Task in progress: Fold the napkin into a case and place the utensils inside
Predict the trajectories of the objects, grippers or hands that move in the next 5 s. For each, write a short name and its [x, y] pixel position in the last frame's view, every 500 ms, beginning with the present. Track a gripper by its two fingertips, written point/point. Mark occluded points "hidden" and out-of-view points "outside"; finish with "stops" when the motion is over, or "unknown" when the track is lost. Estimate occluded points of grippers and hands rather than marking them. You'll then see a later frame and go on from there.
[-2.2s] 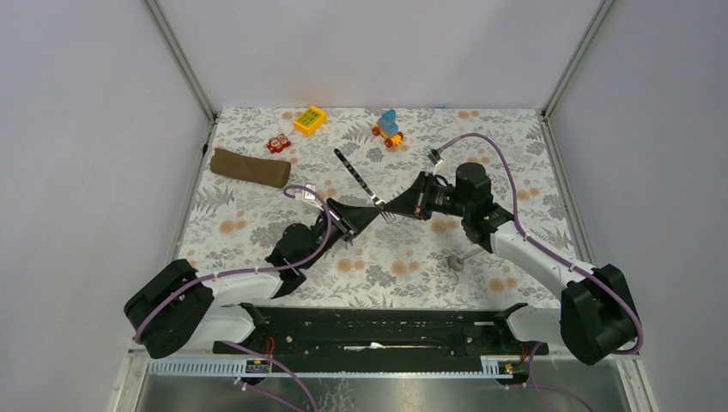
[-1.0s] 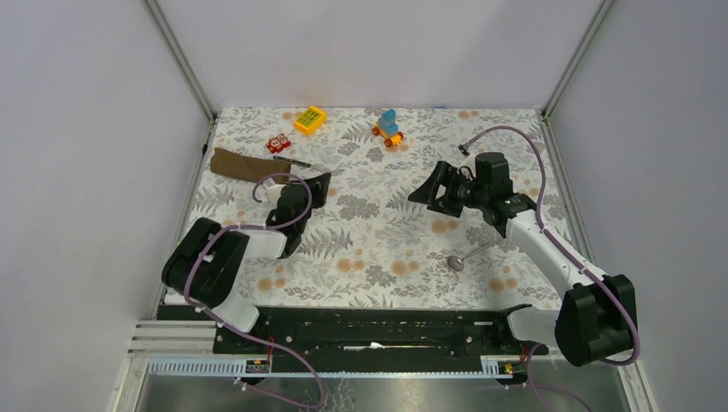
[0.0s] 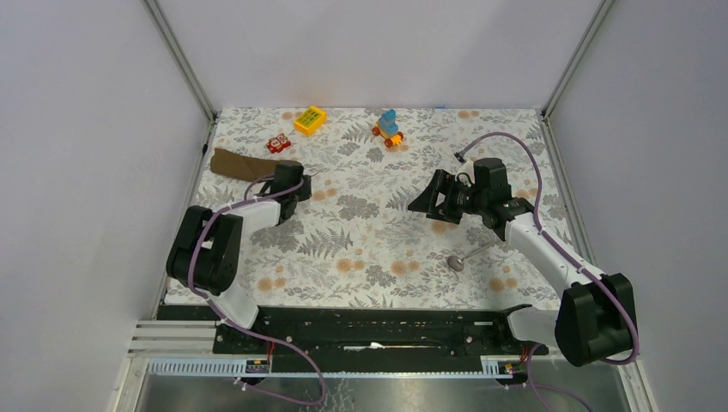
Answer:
fork with dark patterned handle: hidden hidden [285, 170] [276, 168] [271, 166] [272, 165] [271, 167] [269, 167] [264, 166] [261, 162] [262, 136]
robot's left gripper: [308, 177]/[308, 177] [307, 170]/[307, 170] [301, 169]/[301, 169] [291, 166]/[291, 166] [294, 163]/[294, 163] [290, 160]/[290, 160] [287, 163]/[287, 163] [289, 166]/[289, 166] [280, 164]/[280, 164] [282, 165]/[282, 165] [280, 144]/[280, 144]
robot's right gripper: [409, 207]/[426, 214] [409, 209]/[426, 216] [409, 211]/[426, 218] [410, 211]/[427, 218] [410, 213]/[427, 220] [410, 214]/[427, 221] [410, 214]/[427, 221] [410, 216]/[427, 223] [410, 216]/[427, 223] [407, 217]/[424, 223] [360, 208]/[376, 215]

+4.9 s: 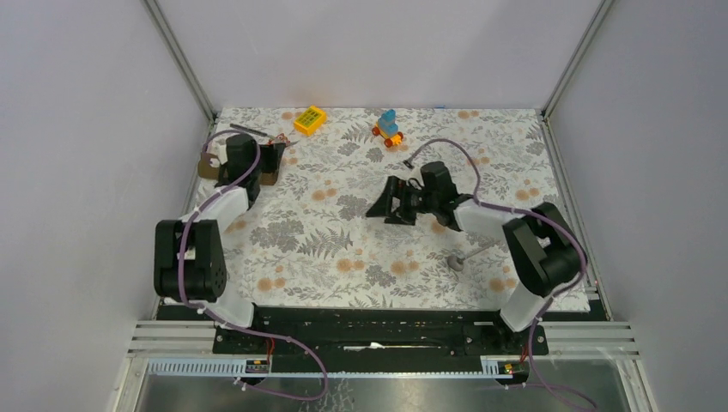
fork with dark patterned handle: [263, 134] [256, 142] [294, 168] [330, 193] stops
folded brown napkin: [239, 170] [239, 170] [239, 170] [239, 170] [239, 170] [240, 170] [257, 181] [271, 194] stops
robot's left gripper: [283, 145]/[283, 145] [274, 161]/[274, 161] [319, 198]/[319, 198] [321, 216]/[328, 212] [265, 166]/[288, 162] [268, 173]/[282, 173] [288, 186]/[294, 187] [296, 212]/[306, 213] [284, 192]/[305, 185] [275, 198]/[293, 186] [281, 193]/[300, 183]
robot's right gripper: [367, 214]/[384, 219] [357, 203]/[372, 211] [365, 205]/[381, 212] [372, 208]/[389, 214] [375, 215]/[391, 221] [374, 214]/[391, 220] [376, 215]/[392, 221] [374, 218]/[391, 223] [352, 228]/[367, 237] [330, 225]/[337, 236] [332, 219]/[332, 219]

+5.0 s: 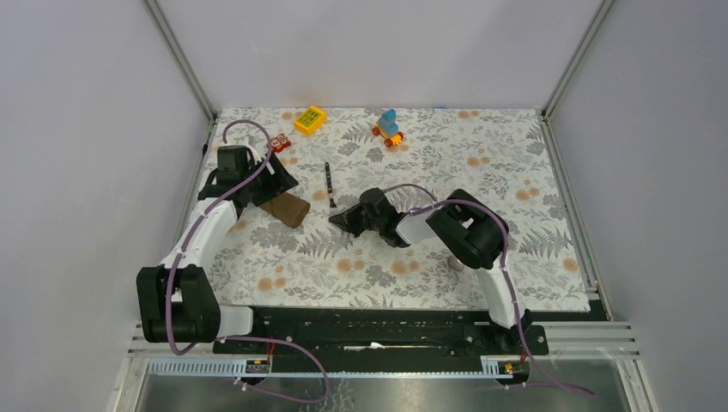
fork with dark patterned handle: [330, 189] [323, 180] [315, 183] [307, 186] [295, 188] [295, 190] [297, 189] [298, 198] [296, 198] [290, 199] [282, 195]
robot's left gripper: [279, 193]/[297, 182] [316, 198]/[325, 188] [312, 187]/[322, 176] [306, 177]/[308, 176] [294, 180]/[295, 179] [293, 182]/[294, 181] [230, 187]/[245, 166] [242, 182]/[244, 180] [247, 174]/[248, 174] stops
robot's right gripper: [332, 218]/[332, 218] [347, 210]/[347, 210] [343, 218]/[343, 218] [342, 210]/[350, 215] [329, 209]/[336, 216] [330, 211]/[331, 212] [332, 201]/[332, 201] [332, 208]/[332, 208] [332, 210]/[332, 210] [329, 211]/[329, 211] [318, 207]/[318, 207]

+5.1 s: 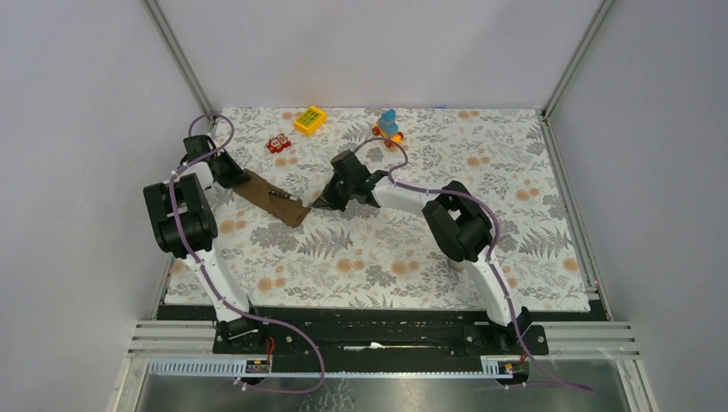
silver spoon: [473, 253] [473, 253] [473, 253] [473, 253] [473, 253] [473, 253] [473, 253] [473, 252] [473, 252] [457, 246] [391, 231]
robot's left gripper: [249, 177]/[249, 177] [249, 178]/[250, 177] [248, 177]/[250, 175] [228, 162]/[235, 155] [237, 173]/[242, 167] [237, 176]/[243, 167] [231, 183]/[243, 166] [273, 198]/[284, 183] [313, 199]/[328, 195] [329, 200]/[346, 194] [356, 216]/[366, 206]
robot's right gripper: [315, 205]/[315, 205] [304, 204]/[304, 204] [300, 204]/[300, 204] [298, 202]/[298, 202] [296, 201]/[296, 201] [290, 197]/[297, 203] [316, 198]/[344, 199] [465, 232]/[492, 251] [467, 247]/[478, 259] [463, 248]/[463, 248] [386, 234]/[386, 234]

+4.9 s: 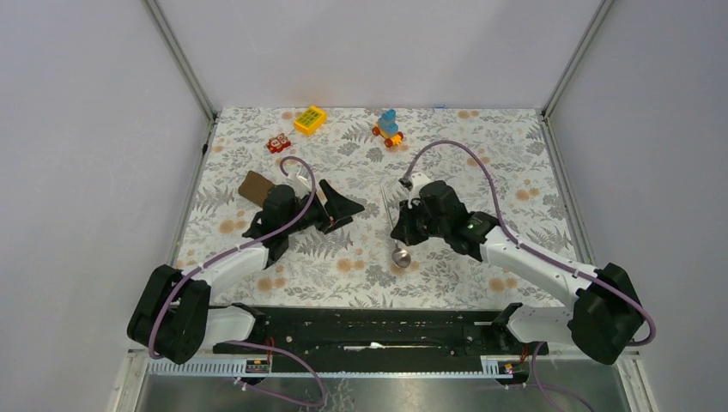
silver spoon: [394, 231] [370, 234] [350, 223] [339, 215] [325, 202] [307, 214] [307, 226] [305, 215] [297, 211] [289, 207] [280, 204]
robot's left gripper: [352, 217]/[363, 206] [362, 209]/[366, 206] [342, 193]/[342, 193] [326, 189]/[326, 189] [297, 186]/[306, 179] [233, 191]/[245, 176] [243, 186]/[250, 179] [245, 190]/[250, 184] stops
robot's right gripper: [393, 234]/[393, 234] [368, 238]/[368, 238] [370, 240]/[387, 244] [367, 236]/[369, 238] [356, 225]/[356, 225] [337, 231]/[337, 231] [341, 240]/[341, 240] [338, 231]/[338, 231] [332, 229]/[332, 229] [316, 223]/[316, 223] [307, 221]/[307, 221]

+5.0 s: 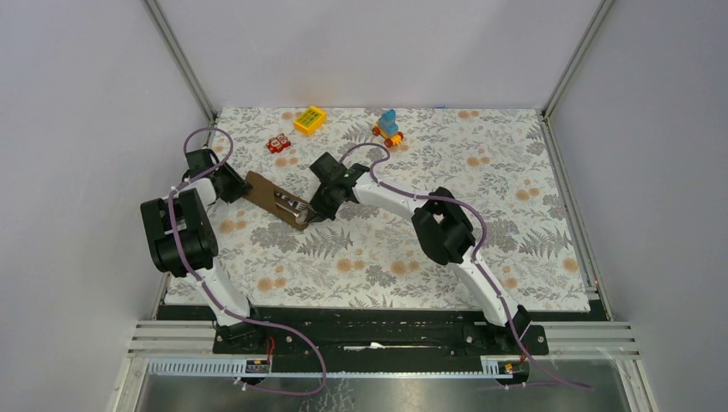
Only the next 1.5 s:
robot's left gripper: [246, 191]/[250, 186] [245, 192]/[251, 186] [245, 186]/[255, 177] [316, 151]/[332, 152]
robot's right gripper: [307, 221]/[307, 221] [299, 219]/[299, 219] [297, 215]/[315, 224] [441, 199]/[475, 190]

